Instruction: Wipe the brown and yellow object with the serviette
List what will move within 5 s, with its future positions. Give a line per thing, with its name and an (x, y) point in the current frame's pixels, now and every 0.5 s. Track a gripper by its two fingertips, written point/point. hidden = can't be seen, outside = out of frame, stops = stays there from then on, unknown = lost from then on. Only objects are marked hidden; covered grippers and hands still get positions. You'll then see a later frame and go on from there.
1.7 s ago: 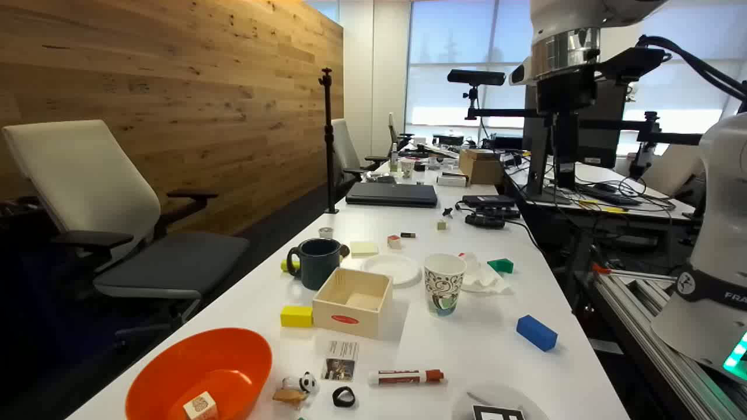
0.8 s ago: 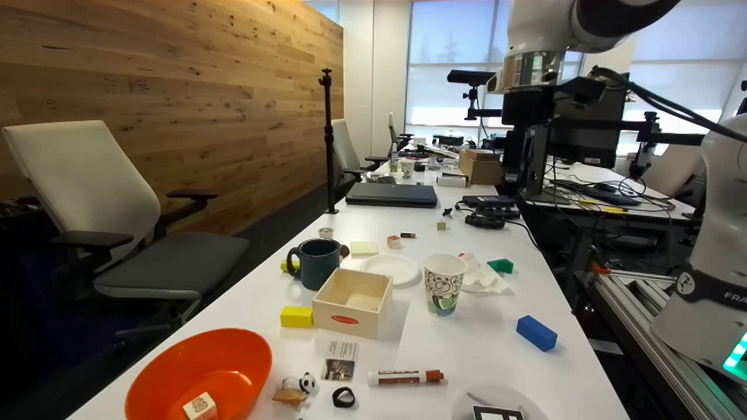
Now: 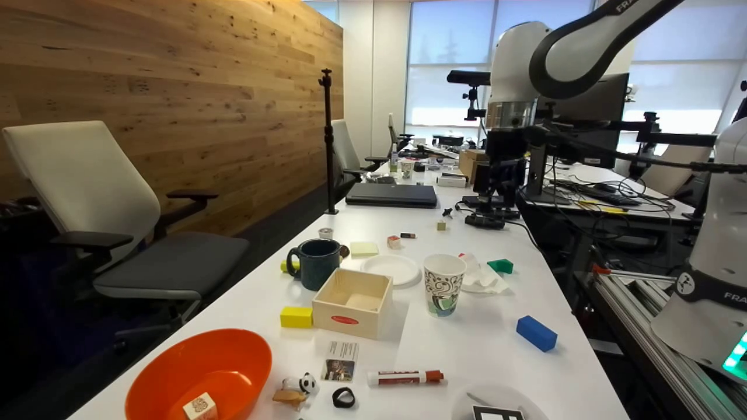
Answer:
white serviette: (481, 275) (481, 275) (481, 275) (481, 275) (481, 275) (481, 276) (480, 278) (476, 278) (468, 276) (446, 253) (407, 216)
gripper: (507, 206)/(485, 213) (494, 221)/(471, 227) (496, 236)/(473, 244) (496, 238)/(473, 246) (490, 251)/(469, 260) (486, 269)/(469, 276) (475, 276)/(466, 279) (473, 275)/(461, 279) (467, 279)/(465, 280) (451, 257)/(451, 258) (412, 217)/(411, 217)

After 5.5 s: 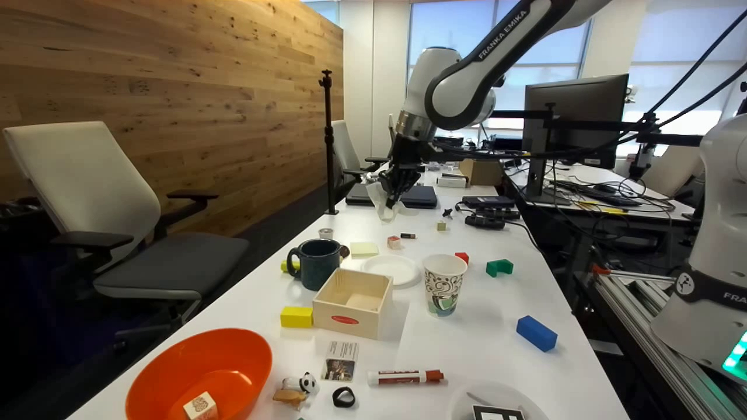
white serviette: (382, 199) (381, 200) (376, 204) (364, 211) (354, 218) (348, 222) (347, 229) (346, 239) (341, 239) (335, 233) (335, 237)
gripper: (391, 206)/(390, 206) (389, 206)/(389, 206) (386, 208)/(385, 208) (369, 210)/(368, 210) (358, 222)/(358, 222) (351, 223)/(350, 223) (352, 229)/(351, 229) (349, 241)/(349, 241) (344, 242)/(343, 242) stops

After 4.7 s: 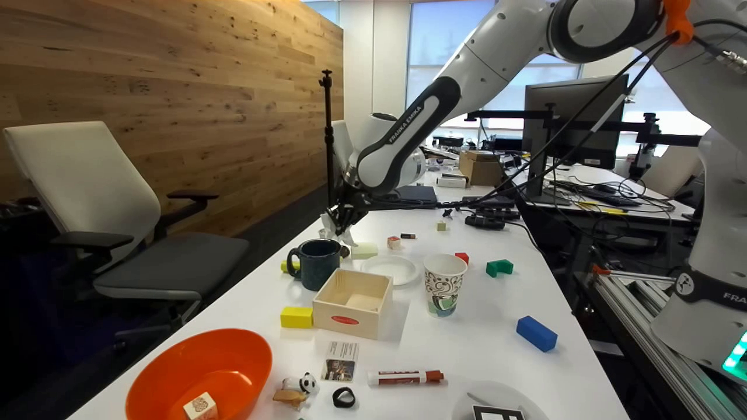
white serviette: (335, 232) (335, 239) (337, 242) (341, 248) (347, 251) (338, 244) (337, 231) (338, 229) (339, 237) stops
gripper: (340, 234)/(339, 234) (340, 242)/(339, 242) (340, 248)/(340, 248) (340, 251)/(339, 251) (350, 254)/(349, 255) (333, 242)/(333, 242) (334, 225)/(334, 225) (343, 231)/(342, 231) (341, 240)/(340, 240) (341, 245)/(340, 245) (341, 250)/(340, 250)

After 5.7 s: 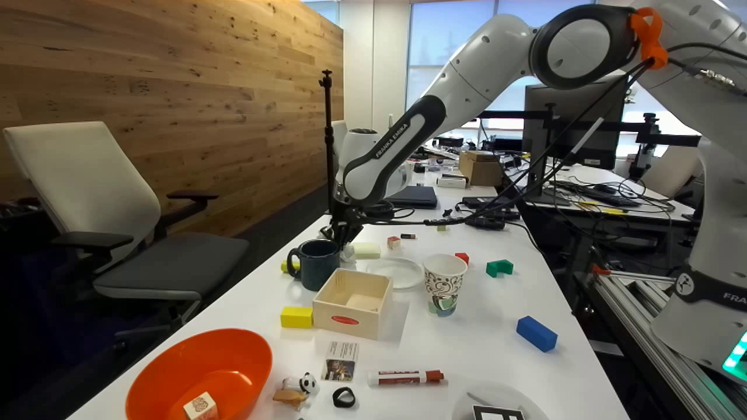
white serviette: (340, 246) (337, 228) (339, 229) (342, 235) stops
gripper: (339, 253)/(338, 253) (339, 231)/(339, 231) (349, 230)/(348, 230) (347, 239)/(346, 239) (347, 242)/(347, 242) (347, 241)/(346, 241) stops

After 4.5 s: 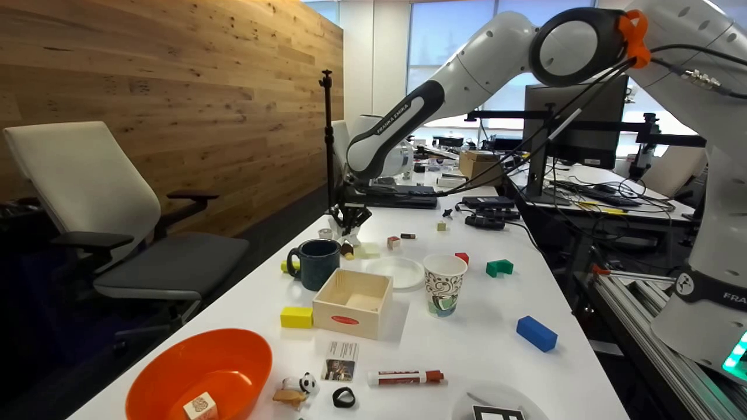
gripper: (347, 237)/(346, 237) (347, 236)/(347, 236) (347, 235)/(346, 235) (344, 240)/(343, 240) (351, 244)/(351, 244) (342, 237)/(342, 237) (345, 227)/(344, 227) (355, 232)/(352, 232) (361, 220)/(343, 220) (361, 181)/(333, 183) (365, 185)/(335, 191)

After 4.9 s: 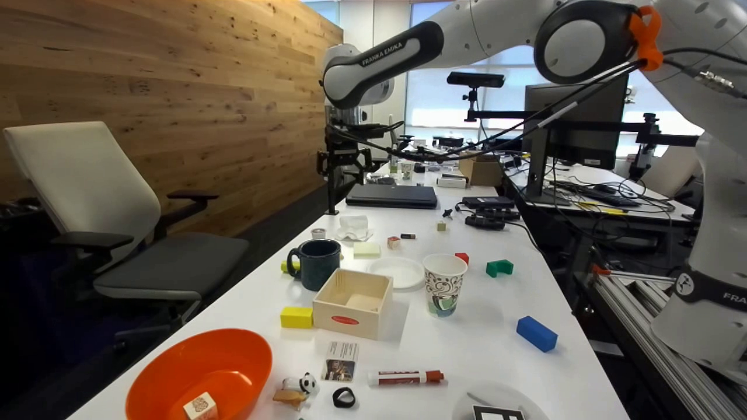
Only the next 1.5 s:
gripper: (362, 183)/(332, 187) (379, 185)/(349, 193) (397, 183)/(370, 191) (399, 184)/(372, 192)

